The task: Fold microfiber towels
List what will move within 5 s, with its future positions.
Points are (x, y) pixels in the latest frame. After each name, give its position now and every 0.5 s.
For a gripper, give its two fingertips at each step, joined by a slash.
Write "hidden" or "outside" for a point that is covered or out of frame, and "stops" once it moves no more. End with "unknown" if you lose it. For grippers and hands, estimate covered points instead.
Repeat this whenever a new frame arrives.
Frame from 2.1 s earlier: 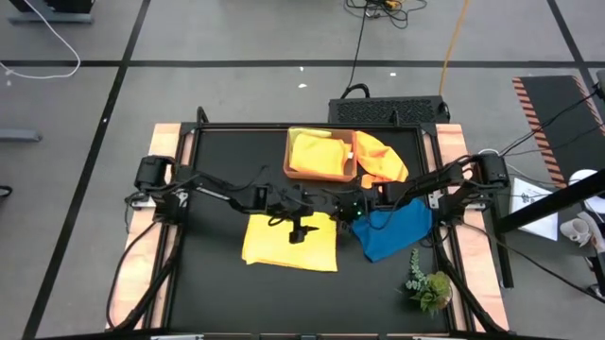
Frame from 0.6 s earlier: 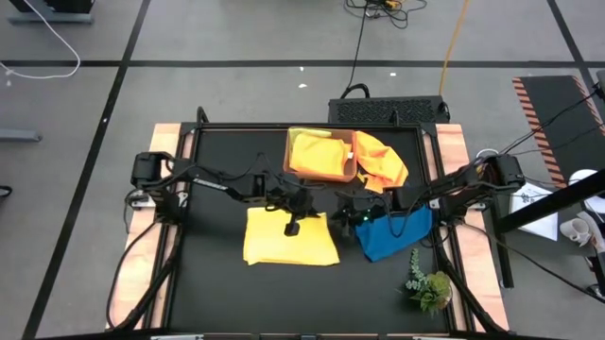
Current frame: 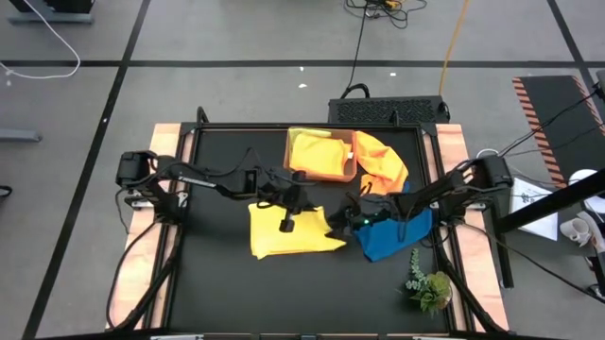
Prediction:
yellow microfiber towel: (291, 230) (293, 229) (294, 228) (306, 232) (316, 230) (314, 252) (311, 265) (307, 244) (307, 232) (305, 238) (304, 243)
robot's left gripper: (317, 210)/(317, 210) (313, 205)/(313, 205) (309, 204)/(309, 204) (315, 206)/(315, 206) (313, 207)/(313, 207) (292, 256)/(292, 256) (289, 243)/(289, 243) (287, 199)/(288, 200) (284, 208)/(284, 208) (278, 234)/(278, 234) (279, 247)/(279, 250)
robot's right gripper: (324, 235)/(326, 221) (327, 242)/(328, 235) (332, 242)/(332, 241) (354, 233)/(354, 233) (355, 233)/(355, 233) (362, 255)/(362, 255) (349, 252)/(349, 252) (337, 208)/(337, 208) (333, 217)/(333, 217) (328, 242)/(328, 242) (330, 258)/(329, 256)

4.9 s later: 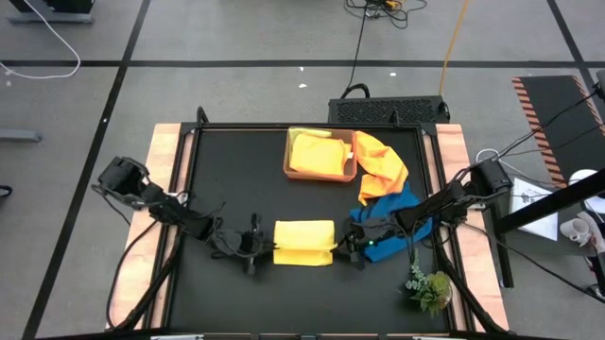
yellow microfiber towel: (303, 243) (304, 246) (304, 249) (304, 250) (304, 250) (303, 249) (310, 209) (318, 170) (322, 160) (322, 153) (320, 151)
robot's left gripper: (280, 248)/(279, 249) (276, 250)/(275, 256) (282, 232)/(281, 237) (279, 207)/(279, 221) (286, 221)/(286, 234) (284, 229)/(284, 230) (299, 189)/(299, 189) (299, 151)/(299, 152) (305, 141)/(305, 141) (304, 129)/(305, 130) (299, 117)/(305, 127)
robot's right gripper: (330, 252)/(330, 251) (331, 274)/(329, 266) (324, 236)/(326, 227) (326, 232)/(328, 222) (326, 240)/(328, 230) (328, 235)/(329, 234) (335, 204)/(335, 204) (344, 162)/(344, 162) (347, 147)/(347, 147) (346, 141)/(347, 140) (352, 137)/(358, 131)

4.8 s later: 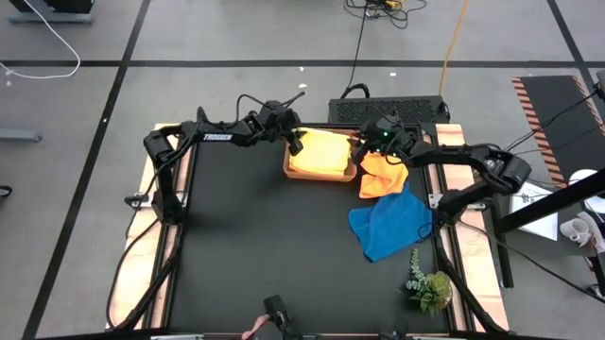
orange microfiber towel: (380, 165) (380, 165) (380, 165) (379, 167) (363, 180) (336, 233) (327, 215) (325, 211) (323, 210) (323, 211) (308, 230)
robot's left gripper: (303, 126)/(306, 132) (298, 128)/(302, 138) (306, 174)/(307, 179) (307, 196)/(307, 201) (305, 201)/(305, 206) (299, 227)/(299, 232) (302, 232)/(303, 237) (301, 227)/(305, 236) (298, 215)/(306, 230) (306, 226)/(307, 230) (277, 229)/(277, 229)
robot's right gripper: (346, 138)/(351, 134) (364, 159)/(368, 151) (379, 180)/(387, 171) (387, 173)/(388, 172) (357, 187)/(357, 187) (340, 202)/(340, 202) (324, 191)/(324, 191) (320, 187)/(320, 187) (320, 190)/(320, 190) (320, 190)/(320, 190) (333, 215)/(333, 215)

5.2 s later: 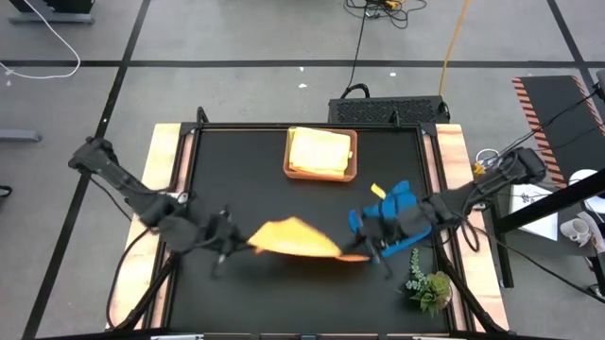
orange microfiber towel: (300, 240) (307, 292) (298, 253) (297, 243) (297, 243) (297, 243) (297, 241) (296, 239) (295, 240) (295, 245) (295, 247)
robot's left gripper: (261, 245)/(261, 245) (255, 249)/(255, 249) (264, 204)/(265, 204) (275, 228)/(275, 228) (276, 236)/(276, 236) (275, 236)/(275, 237) (273, 230)/(273, 231) (264, 199)/(264, 199) (255, 219)/(254, 221) (254, 245)/(253, 246) (253, 257)/(253, 257)
robot's right gripper: (340, 252)/(340, 252) (340, 264)/(340, 264) (329, 238)/(329, 234) (322, 215)/(324, 207) (314, 208)/(316, 201) (312, 206)/(312, 203) (315, 199)/(315, 199) (331, 185)/(331, 185) (331, 216)/(331, 216) (330, 245)/(330, 245) (331, 253)/(331, 253)

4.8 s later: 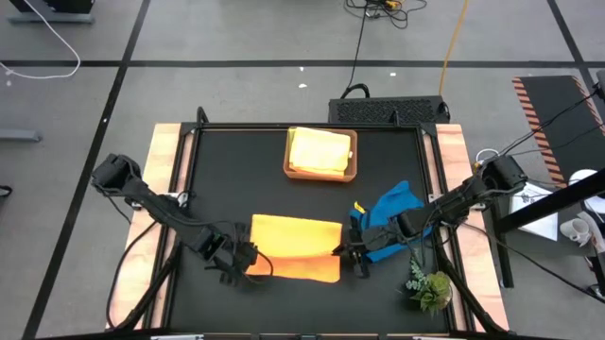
robot's left gripper: (251, 256)/(251, 257) (251, 239)/(251, 239) (247, 227)/(247, 228) (246, 195)/(246, 195) (251, 224)/(251, 224) (249, 254)/(249, 255) (254, 258)/(252, 265) (273, 242)/(271, 250) (302, 235)/(299, 245) (311, 226)/(307, 242) (320, 222)/(318, 237)
robot's right gripper: (331, 254)/(331, 254) (335, 232)/(335, 232) (336, 244)/(336, 244) (338, 212)/(338, 212) (339, 243)/(339, 243) (336, 272)/(336, 272) (340, 284)/(338, 278) (338, 239)/(340, 232) (342, 235)/(344, 228) (340, 238)/(342, 234) (335, 232)/(335, 232)

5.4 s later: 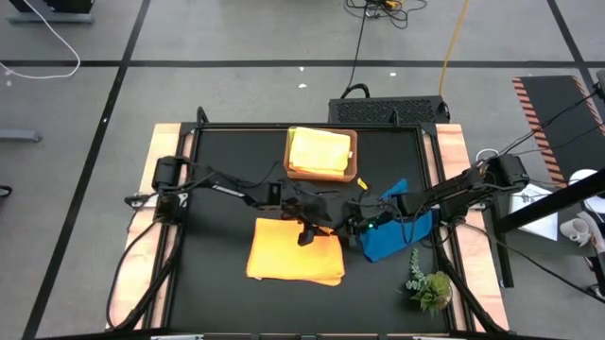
orange microfiber towel: (296, 251) (296, 251) (297, 249) (298, 246) (298, 240) (298, 239) (309, 249) (317, 259) (308, 256) (302, 242) (300, 245)
robot's left gripper: (331, 222)/(329, 236) (331, 230)/(327, 243) (329, 232)/(328, 235) (328, 232)/(328, 232) (321, 220)/(321, 221) (318, 219)/(318, 219) (314, 225)/(314, 225) (301, 254)/(301, 254) (298, 229)/(298, 229) (294, 204)/(294, 204) (288, 223)/(288, 223)
robot's right gripper: (329, 233)/(329, 233) (329, 233)/(329, 233) (329, 231)/(329, 231) (334, 239)/(335, 230) (331, 254)/(332, 245) (334, 257)/(334, 254) (338, 254)/(338, 253) (356, 262)/(356, 262) (346, 237)/(346, 237) (334, 221)/(334, 221) (328, 244)/(328, 244)

